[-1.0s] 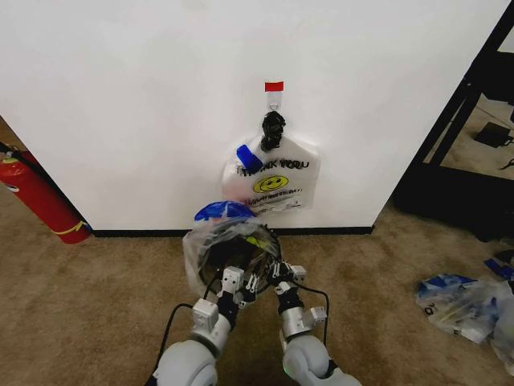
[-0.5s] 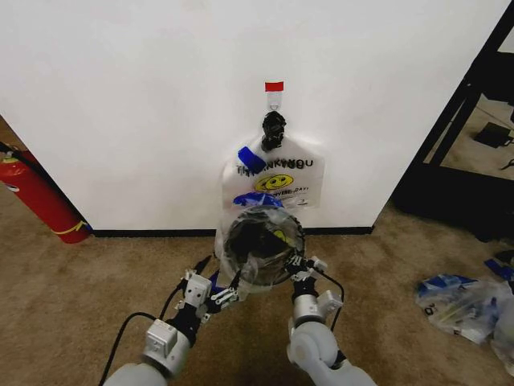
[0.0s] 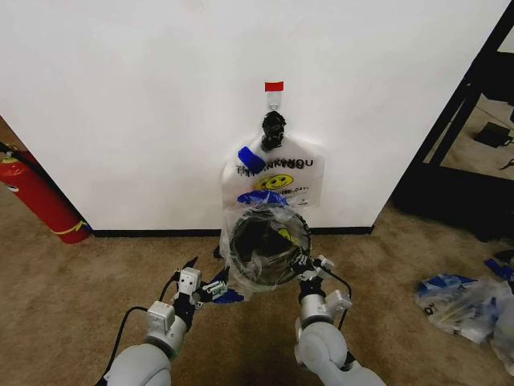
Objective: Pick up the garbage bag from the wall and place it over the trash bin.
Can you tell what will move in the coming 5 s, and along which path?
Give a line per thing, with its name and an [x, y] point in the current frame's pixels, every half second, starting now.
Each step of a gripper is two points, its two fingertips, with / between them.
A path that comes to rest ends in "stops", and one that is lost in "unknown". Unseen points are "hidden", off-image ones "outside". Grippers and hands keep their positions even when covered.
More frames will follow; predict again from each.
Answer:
clear smiley garbage bag with blue handles: [264, 245] [263, 245] [263, 244] [260, 246] [260, 245] [261, 236] [259, 236] [258, 237] [256, 237] [254, 235] [251, 234]
round red trash bin with black rim: [270, 247] [269, 247] [268, 247] [265, 248] [263, 247] [262, 238] [261, 238] [261, 238] [259, 238] [256, 237] [253, 237]
robot's left gripper: [198, 259]/[227, 267] [220, 263]/[232, 267] [226, 266]/[226, 266] [205, 263]/[205, 263] [225, 265]/[225, 265] [226, 255]/[226, 255] [216, 255]/[216, 255] [195, 262]/[210, 269] [215, 290]/[244, 308] [231, 277]/[251, 286] [241, 281]/[245, 283]
robot's right gripper: [303, 243]/[303, 242] [302, 242]/[302, 242] [302, 242]/[302, 242] [300, 245]/[300, 245] [297, 245]/[296, 245] [292, 242]/[292, 242] [291, 239]/[291, 239] [292, 238]/[292, 238] [289, 237]/[289, 237] [287, 238]/[287, 238] [285, 239]/[285, 239]

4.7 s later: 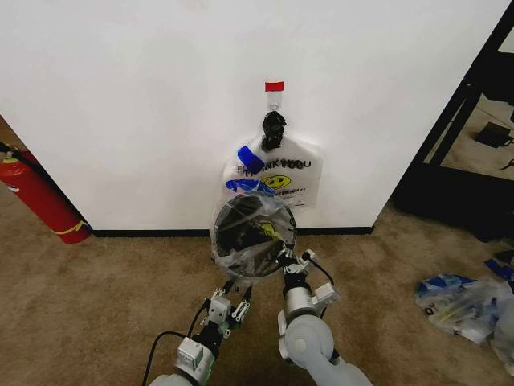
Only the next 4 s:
clear smiley garbage bag with blue handles: [253, 234] [250, 235] [247, 235] [245, 238] [249, 250] [262, 264] [262, 266] stops
round red trash bin with black rim: [255, 236] [253, 238] [251, 240] [250, 242] [253, 245] [263, 257] [264, 261] [265, 265] [266, 269]
robot's left gripper: [236, 278]/[250, 284] [242, 284]/[242, 284] [237, 286]/[237, 286] [219, 277]/[219, 277] [237, 307]/[244, 320] [245, 306]/[252, 345] [244, 303]/[252, 344] [239, 289]/[249, 330] [194, 222]/[223, 246]
robot's right gripper: [285, 238]/[285, 238] [285, 239]/[285, 239] [283, 239]/[283, 239] [280, 244]/[280, 244] [286, 250]/[285, 250] [296, 258]/[296, 258] [295, 265]/[294, 265] [308, 272]/[295, 263] [316, 255]/[286, 255]

